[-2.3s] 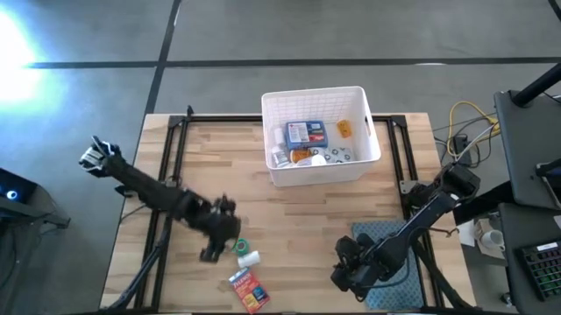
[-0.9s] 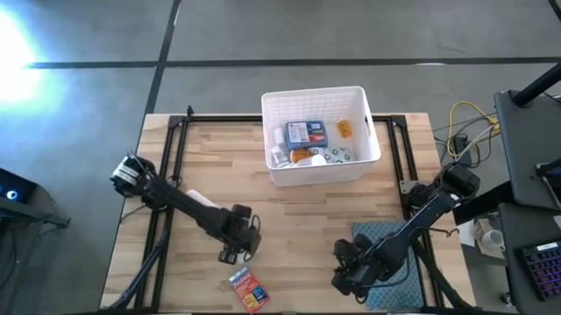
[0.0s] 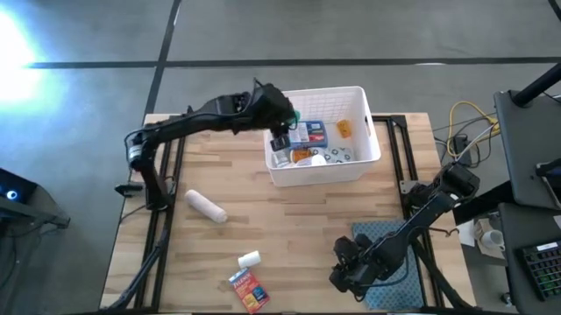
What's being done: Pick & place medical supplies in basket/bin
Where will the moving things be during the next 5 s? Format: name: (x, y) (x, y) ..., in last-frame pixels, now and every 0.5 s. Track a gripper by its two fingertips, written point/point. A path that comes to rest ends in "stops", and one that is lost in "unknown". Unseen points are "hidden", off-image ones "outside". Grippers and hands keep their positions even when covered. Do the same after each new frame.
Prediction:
green tape roll: (293, 116) (293, 145) (285, 154) (279, 151) (280, 146) (280, 144) stops
long pale bandage roll: (206, 206) (206, 206) (206, 206) hidden hidden (218, 187) (247, 154) (289, 125) (291, 158) stops
robot's left gripper: (287, 114)/(290, 124) (265, 113)/(267, 132) (230, 179)/(227, 198) (215, 207)/(209, 223) (215, 200)/(211, 215) (221, 195)/(221, 201) (260, 137)/(262, 143) (298, 114)/(301, 121) (272, 105)/(279, 125) (237, 214)/(236, 232) (239, 239)/(244, 253)
robot's right gripper: (333, 268)/(341, 258) (333, 268)/(340, 258) (327, 260)/(334, 249) (325, 260)/(331, 248) (325, 260)/(331, 248) (325, 260)/(331, 248) (324, 257)/(330, 246) (323, 256)/(330, 246) (324, 262)/(330, 251) stops

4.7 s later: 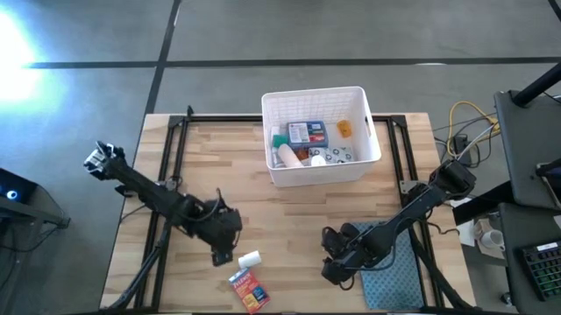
small white pill bottle: (249, 259) hidden hidden hidden hidden (294, 109) (286, 115) (278, 123) stops
robot's left gripper: (232, 228)/(235, 245) (247, 242)/(251, 256) (249, 245)/(253, 260) (241, 245)/(244, 258) (252, 221)/(255, 231) (295, 95)/(303, 105) (288, 115)/(297, 130) (257, 167)/(257, 185) (233, 250)/(224, 266) (220, 288)/(223, 302) (234, 303)/(243, 312)
robot's right gripper: (324, 261)/(329, 249) (325, 263)/(331, 252) (324, 263)/(331, 252) (325, 263)/(331, 252) (325, 262)/(330, 250) (326, 265)/(332, 254) (329, 270)/(336, 260) (318, 261)/(326, 252) (309, 257)/(315, 246) (292, 260)/(297, 249) (288, 266)/(293, 255)

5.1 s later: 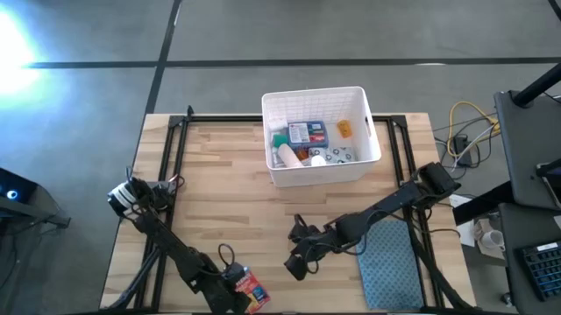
red flat box: (250, 290) (267, 277) (269, 277) (267, 253) (265, 230) (277, 198) (298, 162) (318, 125) stops
robot's left gripper: (237, 299)/(246, 307) (258, 270)/(267, 277) (263, 259)/(269, 265) (266, 234)/(267, 235) (271, 216)/(271, 216) (260, 166)/(260, 166) (289, 102)/(291, 103) (290, 111)/(299, 124) (255, 137)/(260, 152) (227, 173)/(220, 189) (221, 180)/(213, 194)
robot's right gripper: (285, 264)/(291, 254) (284, 259)/(292, 252) (291, 271)/(299, 266) (288, 259)/(297, 255) (287, 254)/(296, 251) (291, 265)/(299, 259) (290, 263)/(298, 258) (289, 262)/(297, 256) (276, 260)/(279, 251) (310, 239)/(307, 228) (352, 227)/(341, 215)

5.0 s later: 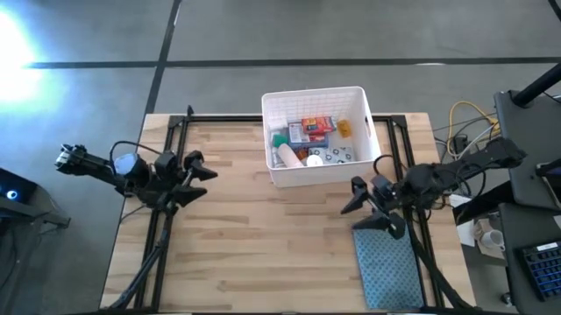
robot's left gripper: (221, 180)/(213, 194) (213, 185)/(204, 199) (217, 179)/(211, 192) (219, 164)/(219, 175) (220, 165)/(222, 177) (220, 165)/(222, 177) (220, 164)/(221, 176) (220, 165)/(221, 176) (214, 161)/(215, 172) (221, 165)/(222, 176) (227, 171)/(230, 182)
robot's right gripper: (352, 227)/(341, 215) (370, 202)/(360, 188) (370, 190)/(364, 175) (372, 185)/(368, 171) (364, 192)/(361, 178) (361, 199)/(357, 186) (359, 201)/(355, 188) (359, 201)/(355, 188) (356, 191)/(355, 178) stops

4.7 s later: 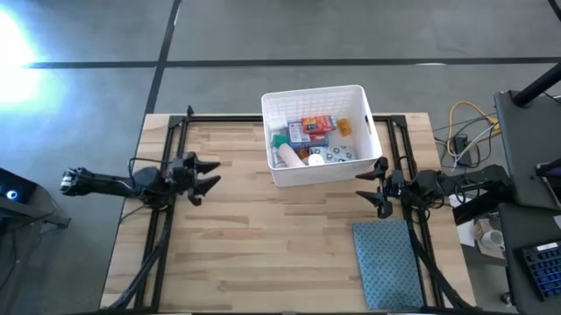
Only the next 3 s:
robot's left gripper: (224, 167)/(225, 179) (229, 173)/(232, 184) (231, 176)/(235, 188) stops

